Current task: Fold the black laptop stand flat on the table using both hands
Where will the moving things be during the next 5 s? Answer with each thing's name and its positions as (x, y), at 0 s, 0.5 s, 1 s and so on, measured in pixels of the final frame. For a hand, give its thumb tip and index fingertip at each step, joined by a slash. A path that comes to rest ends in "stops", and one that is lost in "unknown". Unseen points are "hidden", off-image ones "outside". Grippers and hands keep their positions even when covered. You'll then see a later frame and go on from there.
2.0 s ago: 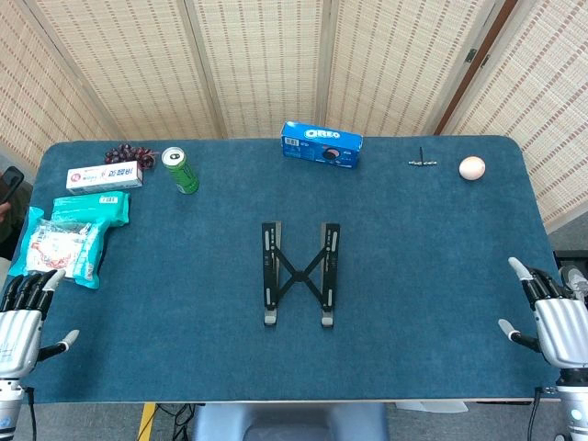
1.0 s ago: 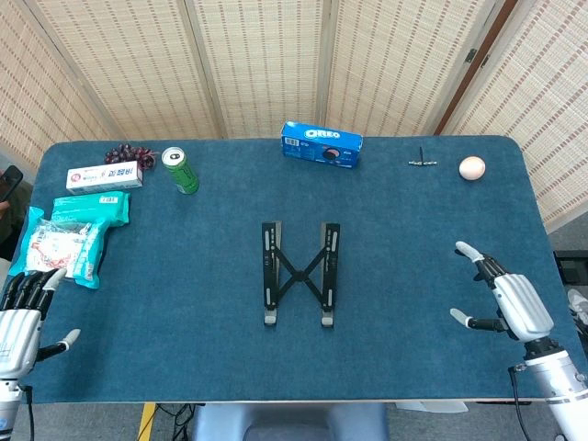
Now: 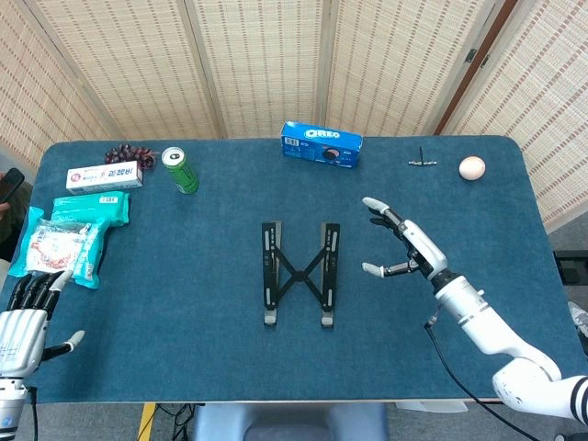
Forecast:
black folding laptop stand: (300, 274) (300, 274) (298, 276) (297, 284) (298, 291) (299, 295) (296, 301) (292, 307) stops
right hand: (363, 266)/(364, 199) (329, 254)/(329, 196) (316, 256)/(314, 203) (322, 265)/(314, 214) (324, 294)/(308, 236) (323, 333)/(298, 269) (327, 347)/(299, 282) (328, 340)/(304, 275) (328, 327)/(307, 265) (319, 329)/(298, 274) (319, 335)/(297, 282)

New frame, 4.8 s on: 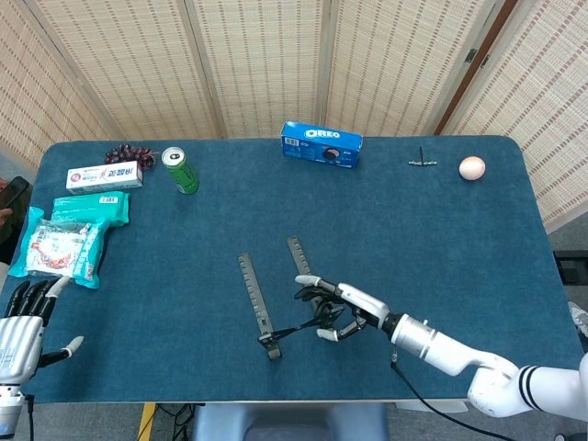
left hand: (82, 337)/(69, 277) (84, 337)/(71, 277) (86, 337)/(74, 277) (88, 338)/(76, 277) (92, 337)/(81, 277) (109, 335)/(101, 273) (129, 332)/(125, 269) (152, 335)/(160, 275) (180, 340)/(202, 289) (216, 334)/(240, 289) (237, 334)/(260, 289)
right hand: (318, 332)/(296, 278) (320, 339)/(300, 288) (322, 336)/(304, 285) (325, 333)/(307, 283) (329, 335)/(311, 289) (343, 317)/(327, 264) (360, 303)/(347, 243) (372, 296)/(362, 232) (380, 290)/(371, 225) (388, 289)/(381, 223) (393, 290)/(386, 224)

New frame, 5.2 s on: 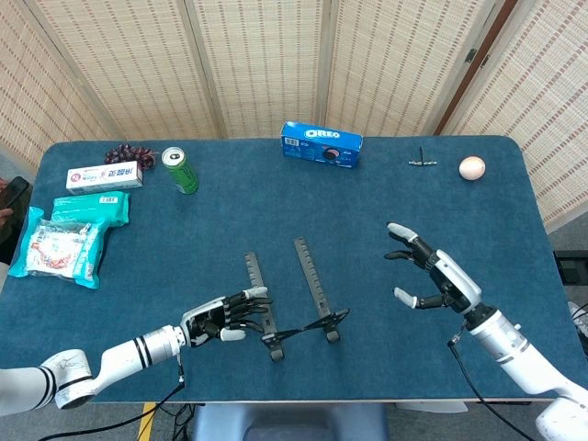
left hand: (244, 334)/(266, 289) (248, 343)/(272, 300) (233, 323)/(252, 275) (206, 306)/(217, 249) (183, 299)/(185, 234) (174, 293)/(170, 228) (171, 292)/(170, 228) (179, 301)/(191, 242) (197, 309)/(224, 260) (210, 302)/(236, 254) (219, 301)/(241, 252)
right hand: (395, 290)/(389, 225) (397, 291)/(391, 226) (392, 297)/(384, 232) (373, 313)/(361, 245) (349, 327)/(332, 257) (324, 311)/(310, 244) (326, 282)/(322, 215) (346, 292)/(327, 233) (356, 309)/(321, 264) (349, 312)/(312, 272) (341, 312)/(303, 277)

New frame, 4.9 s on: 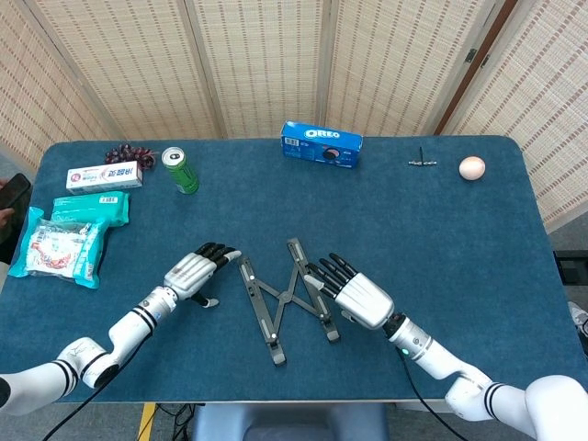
black folding laptop stand: (288, 300) (288, 300) (287, 300) (282, 300) (277, 300) stops
left hand: (218, 301)/(241, 253) (223, 300)/(244, 250) (225, 299)/(245, 248) (226, 298)/(246, 248) (230, 299)/(251, 250) (237, 301)/(257, 252) (242, 302)/(263, 253) (244, 304)/(264, 253) (247, 308)/(267, 257) (235, 295)/(253, 243) (201, 288)/(217, 232)
right hand: (342, 312)/(304, 277) (337, 312)/(300, 280) (330, 311)/(293, 278) (321, 311)/(284, 279) (315, 311)/(278, 279) (312, 312)/(276, 281) (308, 312)/(271, 281) (306, 312)/(269, 280) (304, 311)/(267, 277) (309, 305)/(273, 269) (318, 308)/(275, 267)

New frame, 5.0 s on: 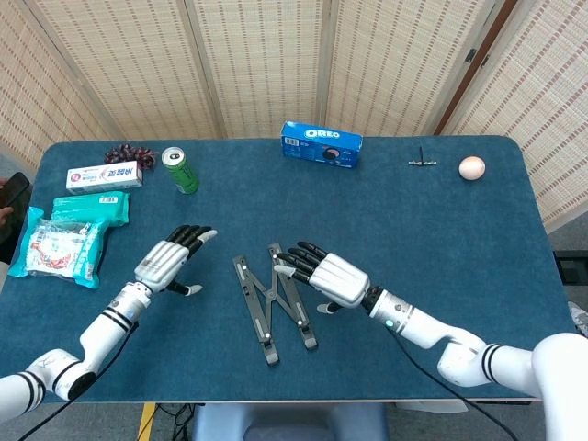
left hand: (201, 288)/(217, 232) (168, 289)/(175, 230) (157, 290)/(160, 230) (153, 289)/(154, 229) stops
right hand: (318, 308)/(275, 267) (317, 311)/(260, 289) (300, 315)/(262, 306) (292, 318)/(253, 316) (288, 318)/(248, 317) (285, 318)/(245, 318) (284, 318)/(243, 318) (283, 318)/(241, 318) (281, 318)/(239, 318) stops

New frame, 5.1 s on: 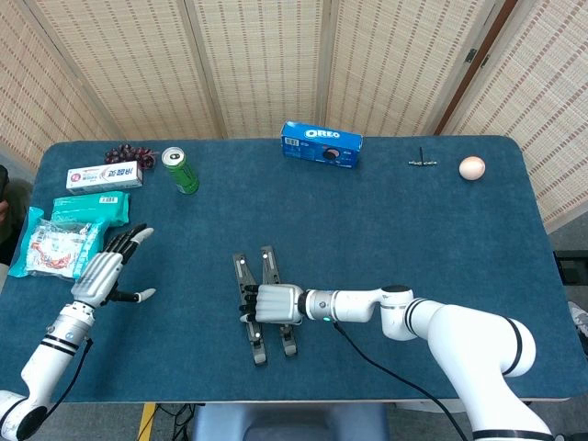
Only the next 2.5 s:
left hand: (155, 290)/(153, 230) (156, 291)/(154, 231) (156, 291)/(154, 231) (158, 292)/(156, 232) (154, 290)/(153, 229) (139, 286)/(136, 224)
right hand: (277, 318)/(241, 319) (276, 318)/(246, 318) (275, 318)/(248, 318) (276, 316)/(251, 316) (286, 308)/(243, 299) (351, 280)/(320, 245)

